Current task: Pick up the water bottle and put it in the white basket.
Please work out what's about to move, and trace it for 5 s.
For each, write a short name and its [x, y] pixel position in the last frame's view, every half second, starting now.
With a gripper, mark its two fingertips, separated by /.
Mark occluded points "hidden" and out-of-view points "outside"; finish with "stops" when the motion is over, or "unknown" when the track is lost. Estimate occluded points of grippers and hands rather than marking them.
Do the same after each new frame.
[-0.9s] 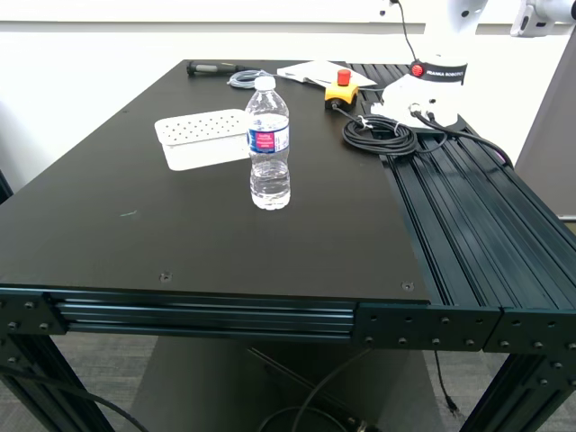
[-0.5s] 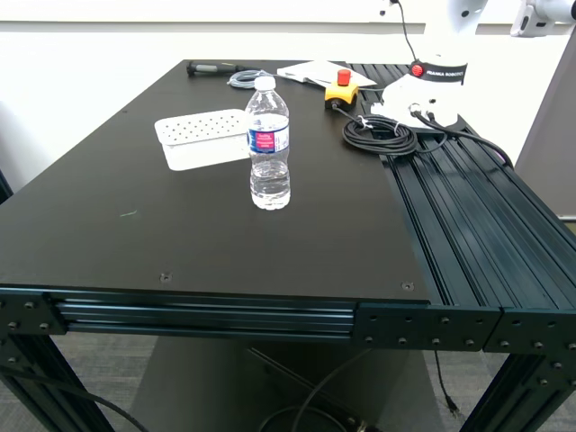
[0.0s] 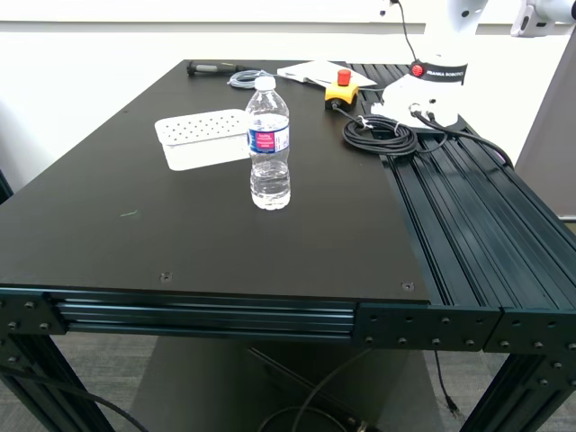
clear plastic water bottle: [268, 146] [268, 146] [270, 147] [272, 148] [255, 120] [232, 84] [210, 49] [197, 65] [180, 87] [159, 117] [155, 123]
black robot gripper: outside [169, 69]/[170, 65] [218, 76]/[218, 71] [267, 82]/[267, 77] outside outside outside outside [193, 35]/[188, 29] stops

